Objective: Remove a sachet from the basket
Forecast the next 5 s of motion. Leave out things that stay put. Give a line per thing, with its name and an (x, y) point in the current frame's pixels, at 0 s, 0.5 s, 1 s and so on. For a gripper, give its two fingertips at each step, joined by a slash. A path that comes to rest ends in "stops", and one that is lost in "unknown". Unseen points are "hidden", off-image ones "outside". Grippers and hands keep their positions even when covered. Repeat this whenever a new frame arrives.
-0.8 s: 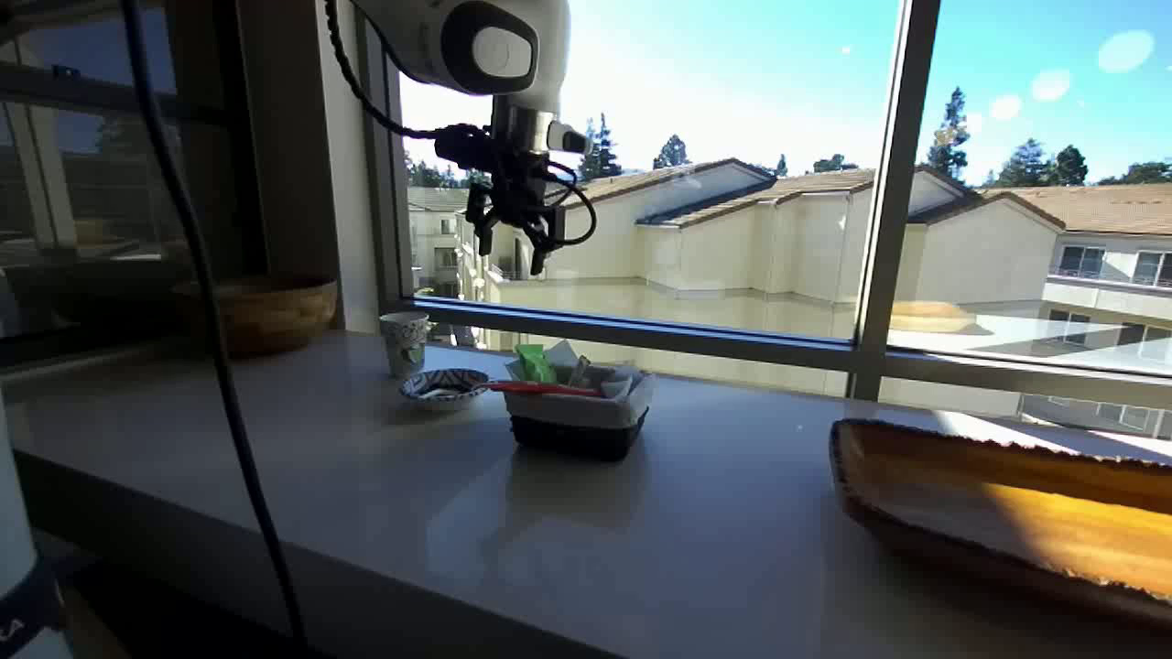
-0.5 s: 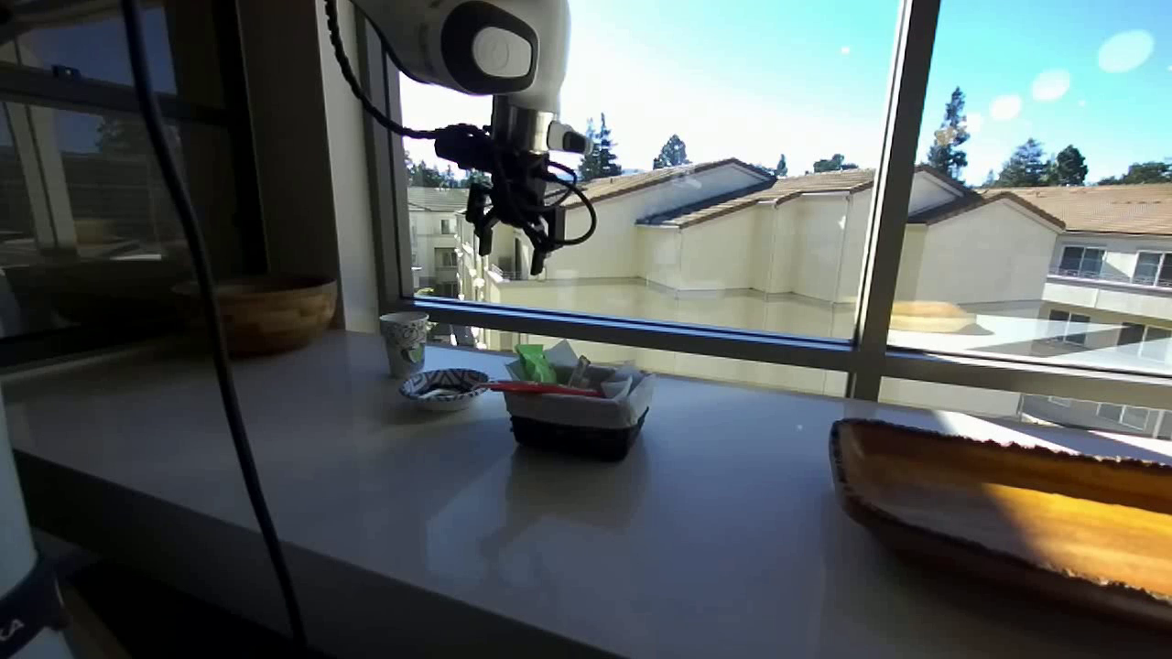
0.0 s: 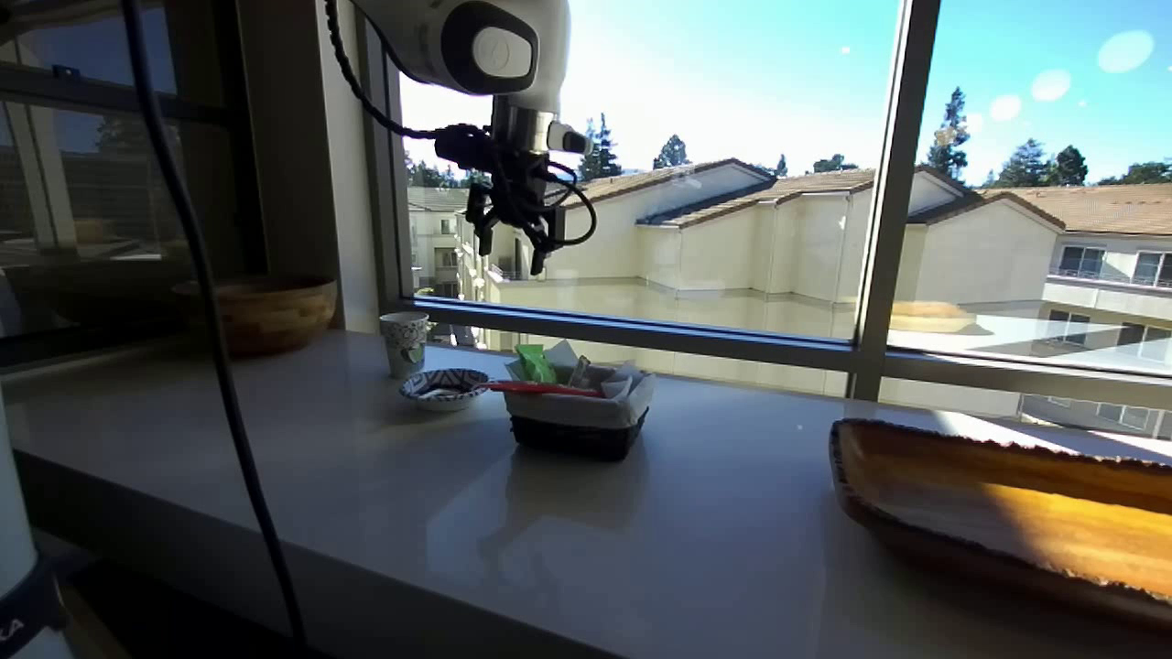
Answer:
small white sachet: (580, 375) (580, 375) (580, 375) (580, 375) (580, 375) (580, 375) (580, 375) (576, 375) (569, 347) (563, 311) (556, 276)
gripper: (535, 273)/(487, 256) (535, 273)/(487, 256) (553, 282)/(504, 263) (573, 315)/(522, 293) (592, 343)/(542, 320) (596, 350)/(562, 334) (591, 360)/(567, 349) (579, 361)/(576, 359) (574, 354)/(573, 354) (568, 300)/(568, 300) (560, 255)/(560, 255)

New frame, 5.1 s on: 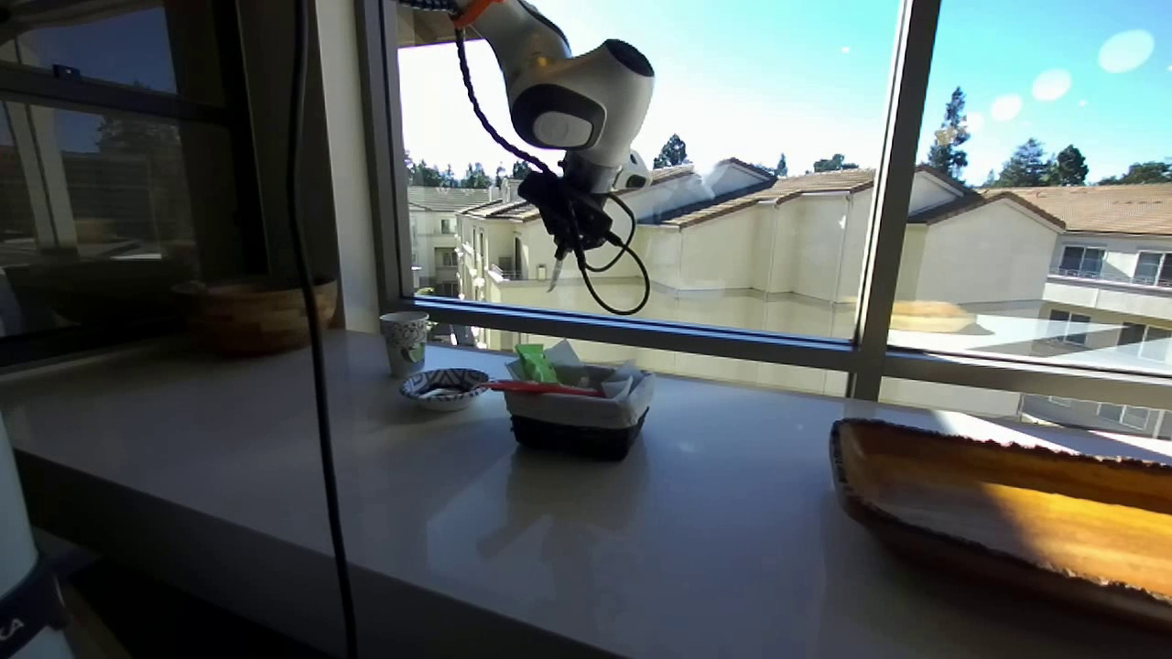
small white sachet: (557, 273) (584, 297) (639, 326) hidden hidden hidden (681, 467) (679, 479) stops
gripper: (559, 258)/(559, 257) (584, 284)/(584, 284) (647, 304)/(646, 303) (692, 334)/(692, 333) (711, 385)/(711, 384) (703, 426)/(703, 426) (699, 442)/(697, 428) (685, 470)/(681, 416) (657, 487)/(652, 417) (608, 475)/(595, 415) (612, 474)/(587, 430)

